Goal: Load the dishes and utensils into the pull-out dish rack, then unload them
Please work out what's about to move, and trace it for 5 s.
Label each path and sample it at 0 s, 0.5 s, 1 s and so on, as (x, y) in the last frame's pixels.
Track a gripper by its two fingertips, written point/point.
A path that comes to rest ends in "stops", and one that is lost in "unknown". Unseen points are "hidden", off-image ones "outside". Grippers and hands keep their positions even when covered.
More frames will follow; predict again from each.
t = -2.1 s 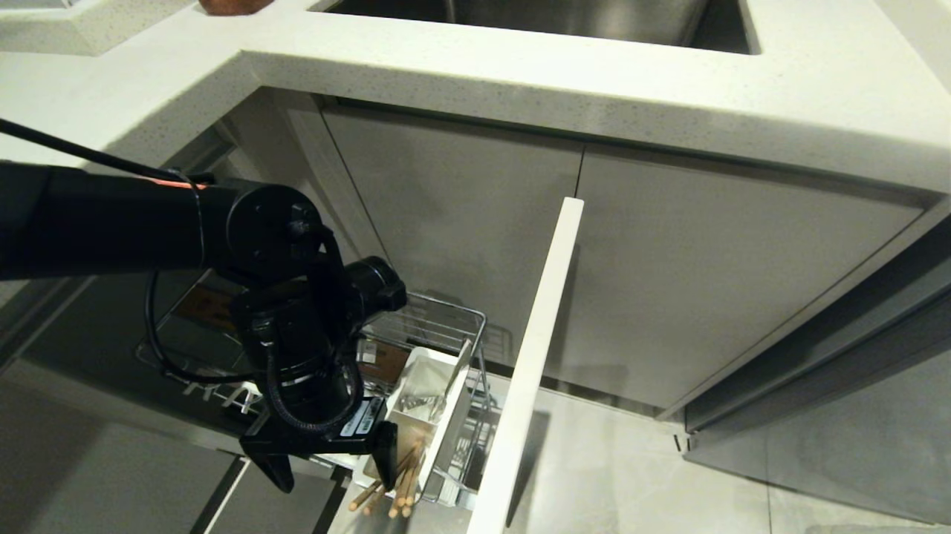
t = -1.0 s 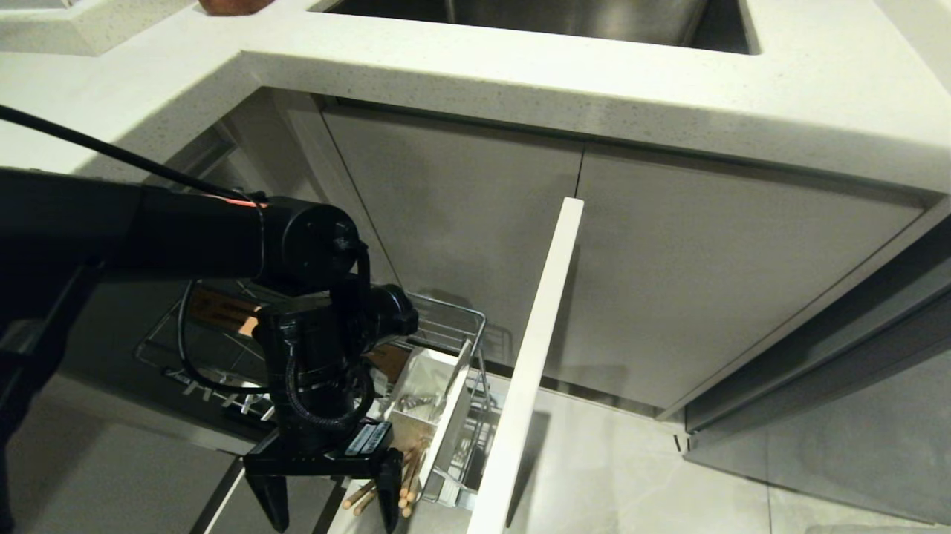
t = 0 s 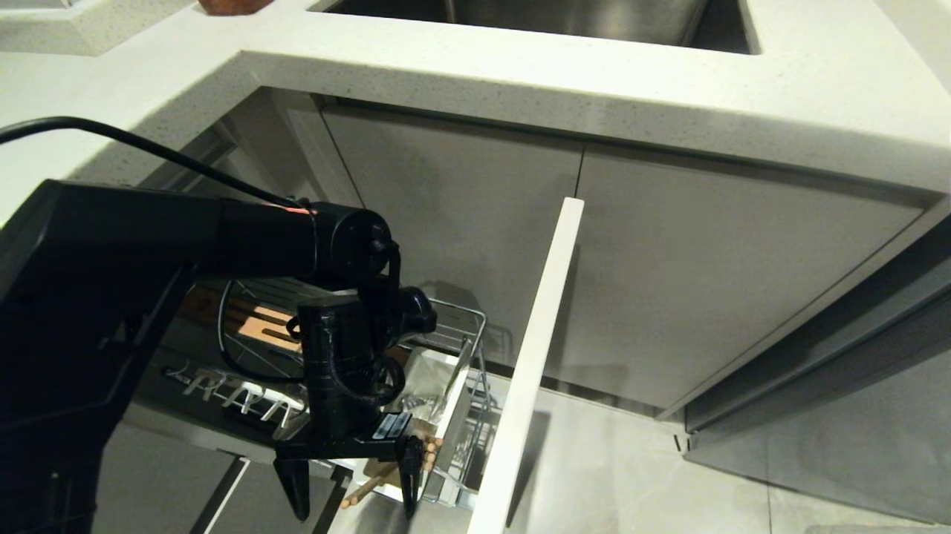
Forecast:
wooden chopstick: (385, 473) (385, 473) (385, 473) (377, 468) (374, 463) (376, 457) (379, 447) (373, 439) (357, 428) (332, 428) (301, 426)
wooden chopstick: (386, 475) (386, 475) (386, 475) (381, 469) (379, 465) (380, 458) (384, 449) (378, 441) (363, 431) (354, 440) (380, 476)
black robot gripper: (303, 519)/(412, 516) (303, 519)/(410, 513) (300, 517)/(408, 512) (333, 510)/(379, 506) (344, 504)/(368, 501) (345, 494)/(370, 491) (351, 479)/(375, 475) (349, 465)/(373, 460) (331, 451)/(356, 444) (303, 456)/(331, 445) (276, 464)/(299, 452)

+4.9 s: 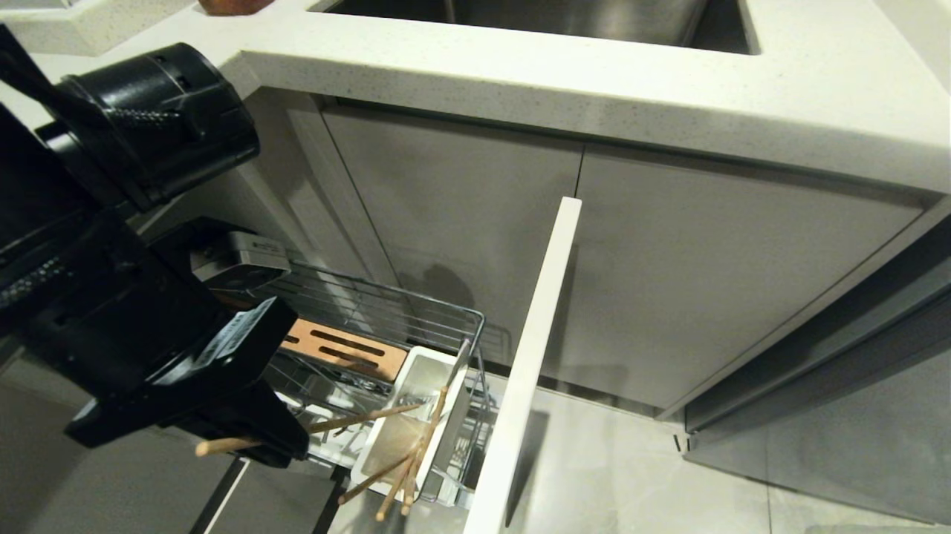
wooden chopstick: (308, 429) (278, 417) (166, 377) (108, 314) (30, 166) (6, 4) hidden hidden hidden hidden hidden
black robot gripper: (282, 466)/(306, 454) (253, 456)/(275, 444) (147, 421)/(165, 402) outside outside outside outside outside outside outside outside

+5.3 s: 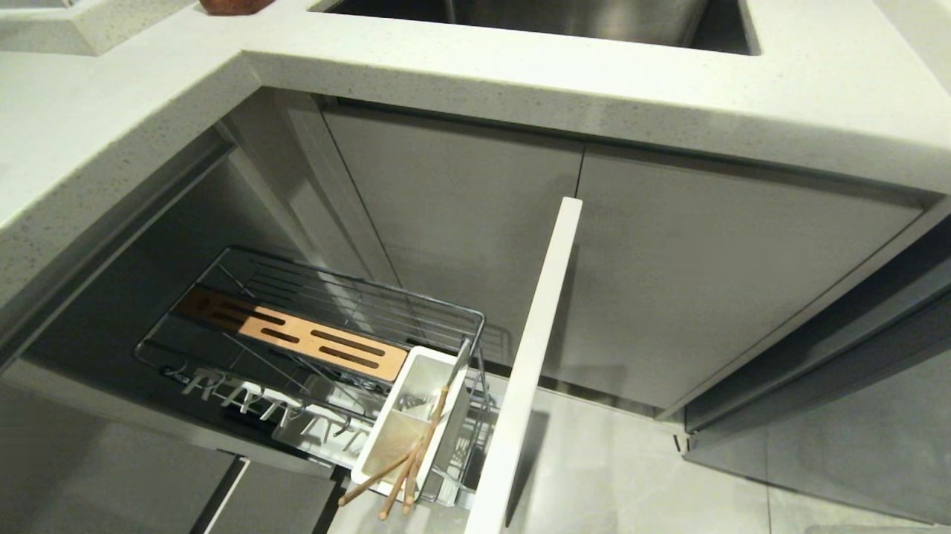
black robot gripper: outside outside outside outside outside outside outside (259, 375)/(266, 363) (291, 466)/(306, 455) (297, 476)/(362, 477) (281, 508)/(376, 507)

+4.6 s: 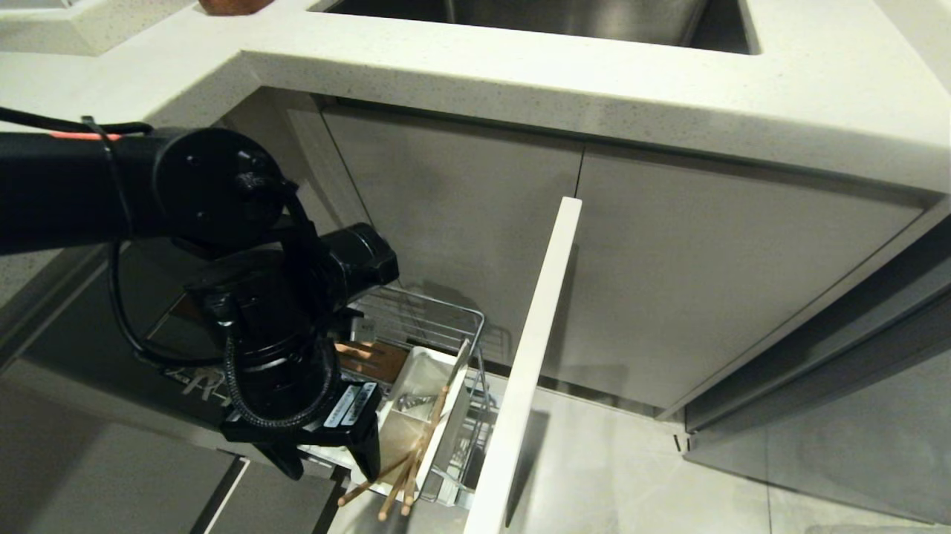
wooden chopstick: (380, 476) (380, 476) (383, 477) (385, 478) (383, 477) (368, 470) (362, 462) (356, 453) (346, 445) (314, 438) (234, 358)
black robot gripper: (296, 478)/(373, 479) (278, 515)/(377, 514) (273, 521)/(380, 516) (270, 525)/(382, 518) (275, 530)/(378, 521) (305, 529)/(343, 526) (307, 521)/(341, 516) (310, 514)/(338, 507) (307, 507)/(330, 498) (267, 509)/(290, 497) outside

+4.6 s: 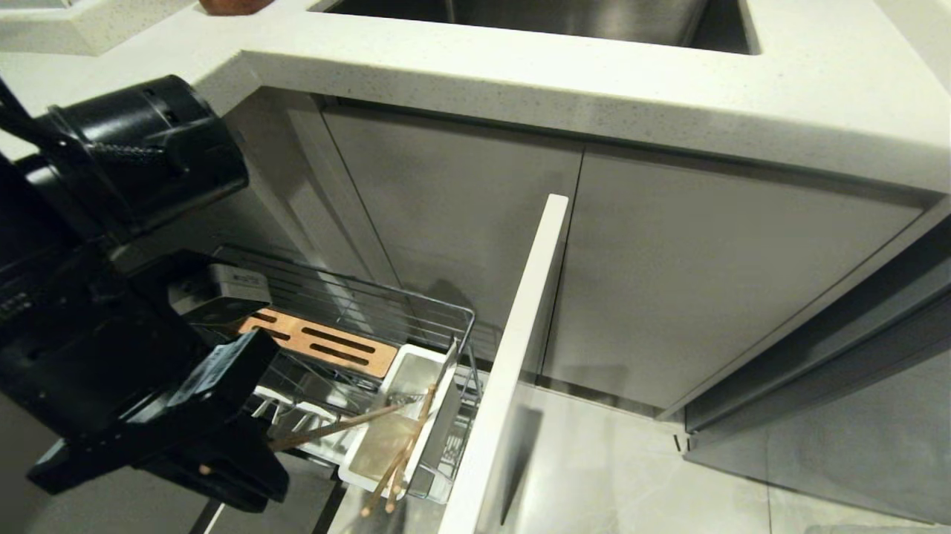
wooden chopstick: (308, 436) (216, 339) (124, 241) (33, 131) hidden hidden hidden hidden hidden hidden hidden

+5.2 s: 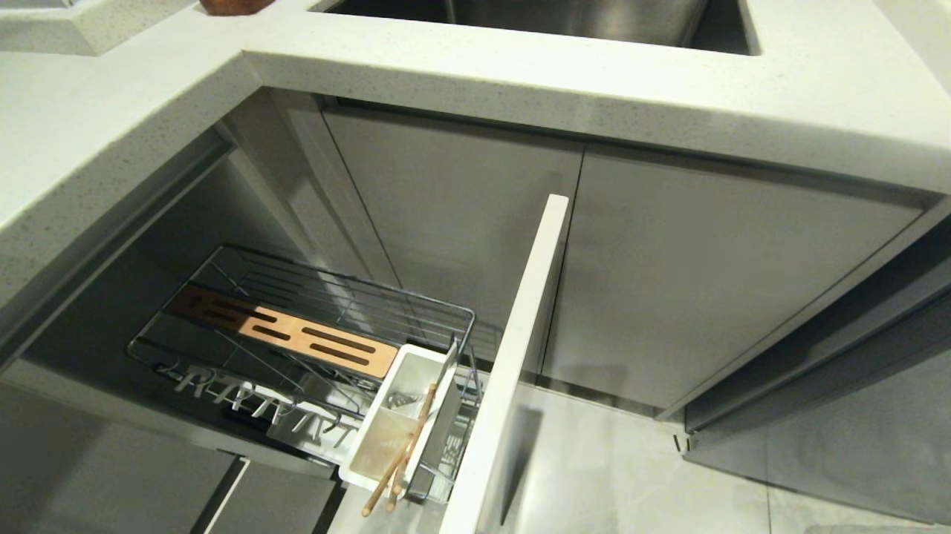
pull-out dish rack drawer: (361, 374) (361, 374) (361, 374) (361, 374) (361, 374) (361, 374) (361, 374) (361, 374) (355, 373) (332, 369) (309, 366)
black robot gripper: outside outside outside outside outside outside outside (266, 121)/(270, 106) (486, 265)/(492, 249) (466, 289)/(471, 274) (446, 313)/(451, 299)

